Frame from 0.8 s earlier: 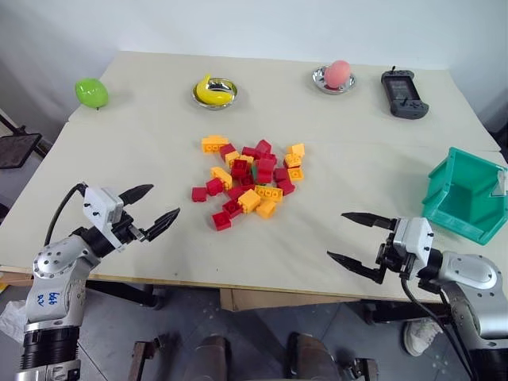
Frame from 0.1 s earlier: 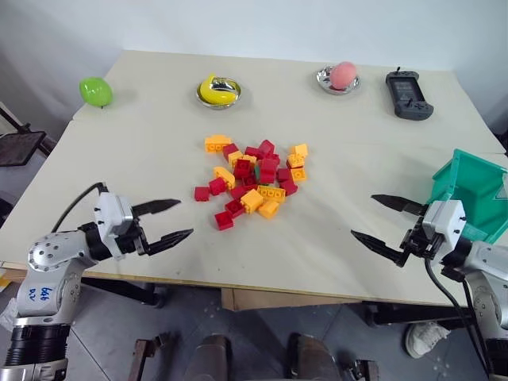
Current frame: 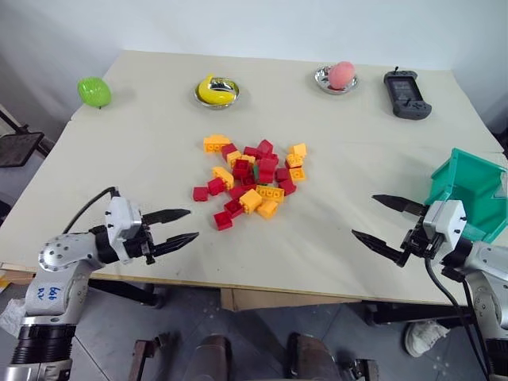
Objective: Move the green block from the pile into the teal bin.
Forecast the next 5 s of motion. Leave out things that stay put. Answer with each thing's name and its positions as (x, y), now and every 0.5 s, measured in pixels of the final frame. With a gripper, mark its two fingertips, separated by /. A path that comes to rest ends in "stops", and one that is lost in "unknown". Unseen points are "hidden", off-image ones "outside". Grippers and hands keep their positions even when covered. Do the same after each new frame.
green block: (260, 171) (260, 171) (260, 172) (260, 173) (257, 172) (259, 172) (255, 169) (251, 167) stops
red sloped block: (267, 170) (268, 170) (255, 152) (243, 135) (231, 121) (233, 121) (225, 121) (218, 121) (213, 121) stops
yellow square block: (250, 201) (252, 201) (252, 206) (253, 212) (252, 216) (253, 216) (248, 216) (243, 217) (239, 217) stops
left gripper: (191, 212)/(199, 233) (262, 194)/(264, 196) (272, 194)/(273, 196) (281, 194)/(282, 197) (271, 193)/(273, 196) (174, 191)/(187, 217) (181, 190)/(197, 219) (186, 190)/(205, 221) (192, 189)/(211, 221) (198, 190)/(216, 222) (197, 191)/(215, 223)
right gripper: (371, 196)/(352, 230) (369, 193)/(345, 226) (361, 193)/(336, 226) (353, 192)/(327, 225) (345, 191)/(318, 225) (310, 187)/(288, 215) (277, 166)/(261, 188) (255, 155)/(245, 170) (255, 155)/(246, 164) (258, 158)/(245, 164) (255, 164)/(241, 170)

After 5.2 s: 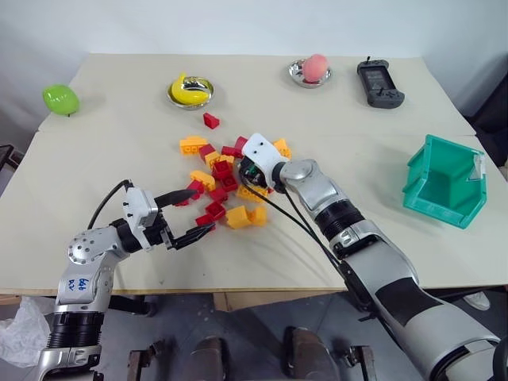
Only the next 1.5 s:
green block: (251, 168) (321, 110) (488, 171) (450, 200)
red sloped block: (210, 121) (223, 119) (233, 119) (229, 121)
yellow square block: (237, 217) (248, 217) (254, 217) (250, 217)
left gripper: (197, 190)/(215, 223) (231, 176)/(252, 207) (288, 167)/(308, 200) (286, 169)/(303, 204)
right gripper: (256, 164)/(242, 170) (327, 109)/(310, 120) (498, 168)/(485, 175) (466, 181)/(458, 180)

